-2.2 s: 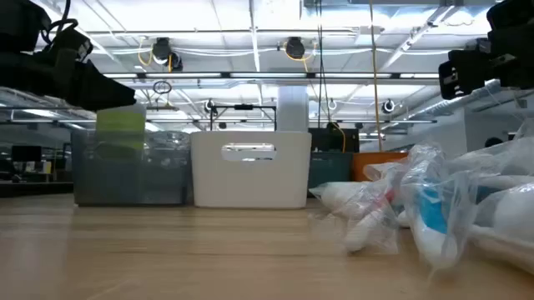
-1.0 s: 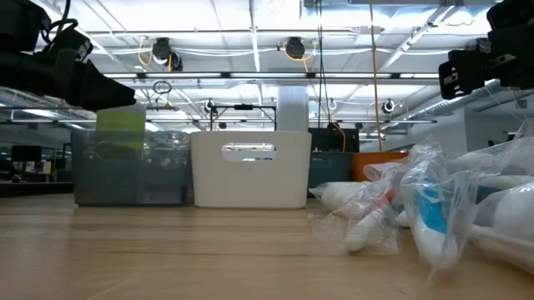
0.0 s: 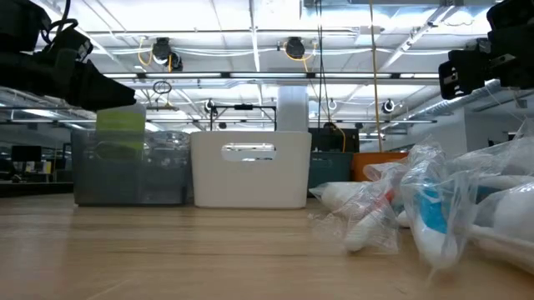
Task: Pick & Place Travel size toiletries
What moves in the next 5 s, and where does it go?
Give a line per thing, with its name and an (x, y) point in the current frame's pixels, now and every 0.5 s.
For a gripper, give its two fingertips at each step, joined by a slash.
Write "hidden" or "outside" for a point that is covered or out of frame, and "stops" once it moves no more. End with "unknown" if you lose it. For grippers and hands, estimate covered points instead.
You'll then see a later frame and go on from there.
robot's right gripper: (488, 45)/(452, 63) (488, 45)/(452, 62) (488, 45)/(452, 63) (488, 45)/(452, 63) outside/(451, 19) outside outside outside outside outside outside/(406, 12)

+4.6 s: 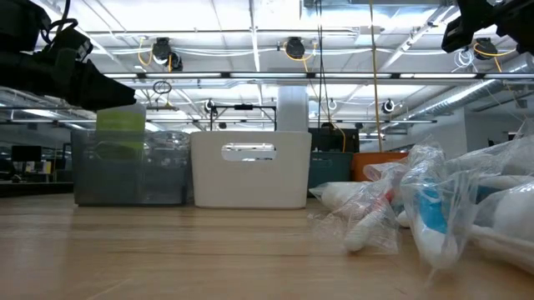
dark blue razor: hidden hidden hidden hidden hidden hidden hidden hidden (409, 100) (360, 59) (328, 40)
robot's left gripper: (138, 102)/(136, 95) (138, 102)/(136, 95) (138, 102)/(136, 95) (138, 102)/(136, 95) (138, 102)/(136, 95) (138, 102)/(136, 95) (138, 102)/(136, 95) (138, 102)/(136, 95) (138, 102)/(136, 95) (140, 91)/(140, 74) (139, 106)/(145, 90)
robot's right gripper: outside (409, 23)/(395, 44) (416, 146)/(410, 151) (460, 190)/(456, 185) (502, 179)/(496, 176) (498, 194)/(478, 193) (516, 216)/(503, 214) (523, 198)/(521, 197) (430, 118)/(430, 119) (355, 54)/(355, 54) (327, 49)/(328, 50)

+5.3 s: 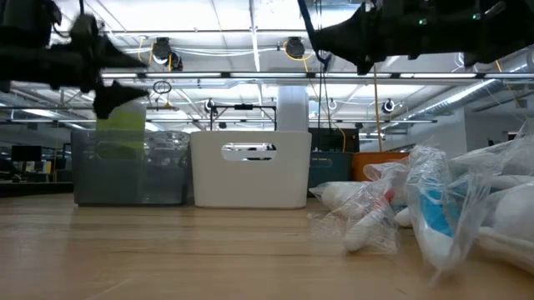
dark blue razor: (313, 33) (300, 30) (282, 24) (281, 25) (275, 26) (216, 38) (163, 101) (155, 143) (159, 176) (162, 197) (162, 197)
robot's left gripper: (155, 90)/(152, 65) (203, 51)/(199, 27) (272, 16)/outside (288, 12)/outside (289, 5)/(289, 4) (227, 12)/(227, 11) (174, 115)/(175, 115) (168, 134)/(172, 128) (180, 107)/(184, 92) (185, 74)/(186, 59) (185, 76)/(186, 62)
robot's right gripper: (312, 40)/(312, 42) (299, 38)/(299, 40) (282, 28)/(282, 29) (281, 31)/(281, 32) (281, 34)/(281, 37) (297, 35)/(295, 51) (301, 36)/(299, 51) (301, 37)/(299, 51) (303, 48)/(301, 61) (359, 131)/(357, 138) (415, 171)/(411, 172)

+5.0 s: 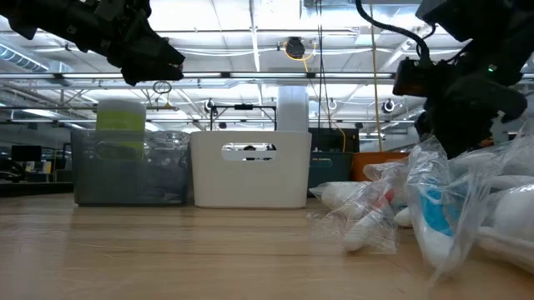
dark blue razor: hidden hidden hidden hidden (354, 75) (327, 22) (318, 13) (312, 16) (306, 18) stops
robot's left gripper: (185, 76)/(186, 62) (184, 79)/(185, 65) (184, 79)/(185, 65) (184, 79)/(185, 65) (185, 77)/(186, 61) (204, 38)/(201, 22) (234, 41)/(233, 27) (266, 17)/outside outside (307, 2)/outside outside
robot's right gripper: (415, 171)/(411, 172) (430, 203)/(427, 201) (432, 206)/(431, 205) (405, 167)/(404, 167) (347, 70)/(347, 71) (322, 16)/(321, 17) (313, 7)/(312, 9) (306, 14)/(306, 16) (301, 20)/(301, 21) stops

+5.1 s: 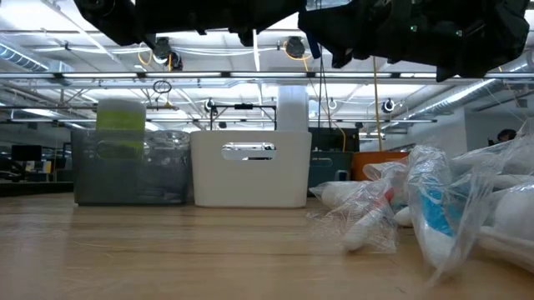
dark blue razor: (306, 18) (256, 21) (204, 71) (152, 123) (148, 127) (147, 126) (146, 124) (149, 133) (161, 170) (170, 197) (170, 197)
robot's left gripper: outside (262, 5)/(262, 4) (192, 72)/(192, 71) (163, 125)/(163, 122) (163, 126)/(164, 121) (162, 127)/(163, 121) (161, 132)/(164, 115) (160, 136)/(159, 119) (160, 141)/(165, 119) (172, 121)/(172, 104) (172, 121)/(172, 105)
robot's right gripper: (302, 19)/(300, 23) (305, 32)/(302, 45) (308, 34)/(305, 47) (308, 35)/(305, 48) (309, 38)/(305, 51) (309, 38)/(305, 51) (309, 39)/(305, 52) (309, 44)/(305, 57) (309, 43)/(305, 56) (309, 75)/(309, 85) (353, 153)/(356, 156)

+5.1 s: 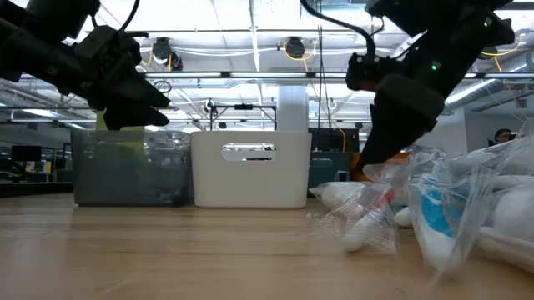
dark blue razor: hidden hidden hidden hidden hidden (312, 58) (313, 10) (305, 3) stops
bagged blue and white toothbrush: (438, 210) (451, 202) (447, 209) (446, 211) stops
robot's left gripper: (172, 121)/(172, 105) (172, 122)/(172, 105) (172, 122)/(172, 105) (172, 122)/(172, 105) (172, 121)/(172, 104) (186, 81)/(184, 62) (207, 56)/(206, 39) (287, 33)/(290, 13) (315, 19)/outside (314, 28)/(319, 7) (316, 22)/(317, 16)
robot's right gripper: (358, 168)/(362, 169) (371, 204)/(375, 200) (375, 206)/(376, 204) (373, 192)/(373, 192) (351, 134)/(352, 134) (303, 57)/(304, 58) outside outside outside stops

